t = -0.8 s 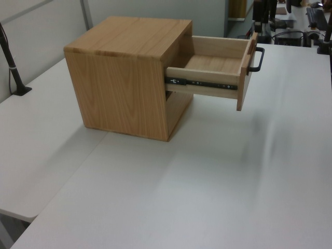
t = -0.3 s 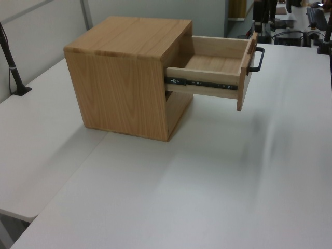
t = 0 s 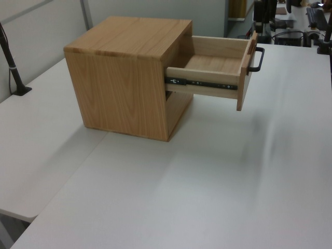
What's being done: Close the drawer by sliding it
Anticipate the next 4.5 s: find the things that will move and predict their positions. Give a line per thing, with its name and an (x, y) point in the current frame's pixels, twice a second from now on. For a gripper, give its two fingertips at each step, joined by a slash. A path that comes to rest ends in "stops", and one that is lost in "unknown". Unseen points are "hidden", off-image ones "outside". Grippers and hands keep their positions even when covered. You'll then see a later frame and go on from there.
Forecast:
wooden drawer with black handle: (212, 66) (212, 66) (212, 66) (201, 65) (180, 63) (160, 61) (147, 59) stops
gripper: (266, 24)/(260, 33) (274, 34)/(271, 40) (287, 55)/(287, 55) (259, 69)/(259, 69) (225, 57)/(225, 57) (200, 55)/(200, 55) (187, 53)/(187, 53) (184, 50)/(184, 50) (236, 41)/(230, 47) (260, 33)/(251, 43)

